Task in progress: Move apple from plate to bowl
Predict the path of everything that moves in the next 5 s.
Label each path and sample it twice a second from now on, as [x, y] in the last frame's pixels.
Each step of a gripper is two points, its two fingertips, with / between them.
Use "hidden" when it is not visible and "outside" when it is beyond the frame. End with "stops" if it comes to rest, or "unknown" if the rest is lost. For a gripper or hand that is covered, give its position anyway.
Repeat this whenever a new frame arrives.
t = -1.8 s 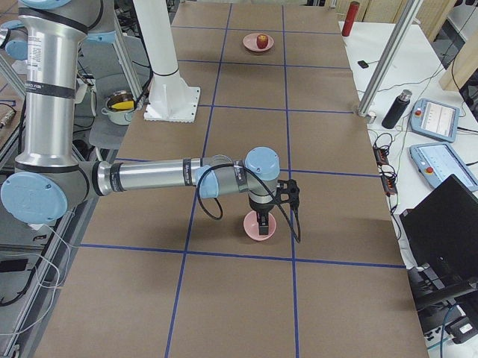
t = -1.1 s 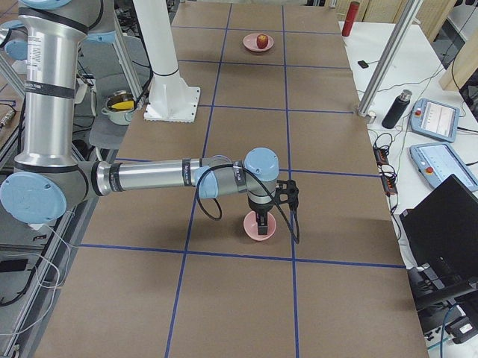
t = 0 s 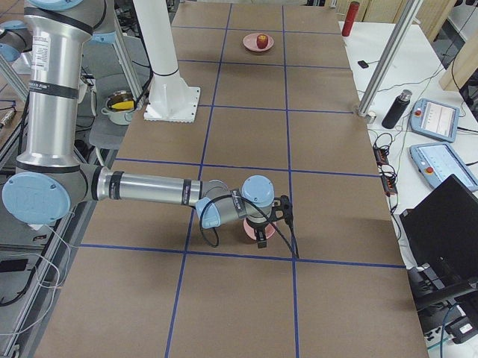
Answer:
pink bowl: [260, 225] [260, 225] [260, 225] [262, 219] [271, 192] [280, 165] [279, 137] [274, 108] [272, 101] [270, 100] [269, 98]
robot's left gripper: outside outside outside outside [257, 7]/[256, 14] [262, 18]/[260, 26] [265, 28]/[262, 36] [264, 34]/[262, 41] [265, 34]/[262, 42] [264, 35]/[262, 43] [263, 38]/[261, 44]
robot's right gripper: [256, 218]/[260, 241] [254, 224]/[260, 246] [254, 230]/[258, 249] [256, 235]/[258, 244] [265, 224]/[265, 225] [280, 179]/[280, 180] [278, 133]/[278, 134] [272, 111]/[272, 112] [270, 110]/[270, 111] [269, 110]/[269, 110] [266, 101]/[266, 102]

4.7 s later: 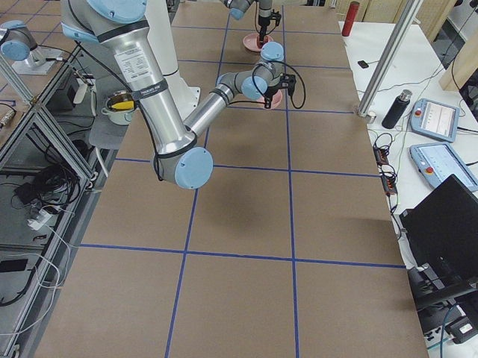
red apple: [262, 41] [267, 44] [271, 47] [275, 49] hidden hidden hidden hidden hidden hidden hidden
robot's left gripper: [264, 36]/[261, 44] [262, 39]/[260, 45] [268, 39]/[267, 45] [273, 48]/[274, 54] [270, 63]/[273, 69] [273, 71]/[275, 77] [274, 84]/[276, 90] [273, 90]/[275, 96] [270, 92]/[272, 99] [270, 92]/[272, 99] [271, 87]/[273, 94]
robot's right gripper: [267, 107]/[267, 108] [265, 96]/[265, 97] [266, 99]/[266, 100] [265, 105]/[265, 105] [265, 104]/[263, 110] [268, 106]/[265, 121] [267, 120]/[265, 137] [268, 121]/[266, 138] stops

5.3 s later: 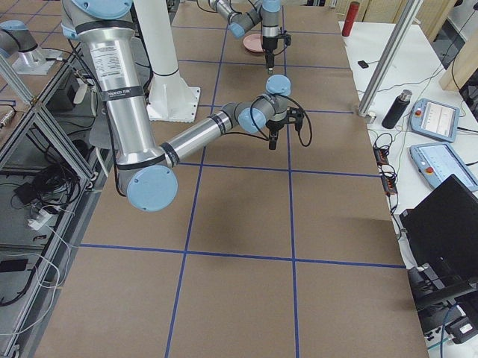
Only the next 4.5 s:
robot's left gripper: [269, 68]/[271, 74] [266, 30]/[264, 35] [269, 6]/[264, 12] outside/[266, 2] outside outside outside outside stops
robot's right gripper: [273, 131]/[272, 148] [272, 164]/[274, 184] [265, 186]/[268, 208] [262, 194]/[266, 216] [264, 194]/[269, 217] [265, 195]/[269, 218] [264, 195]/[268, 218] [265, 196]/[269, 219] stops

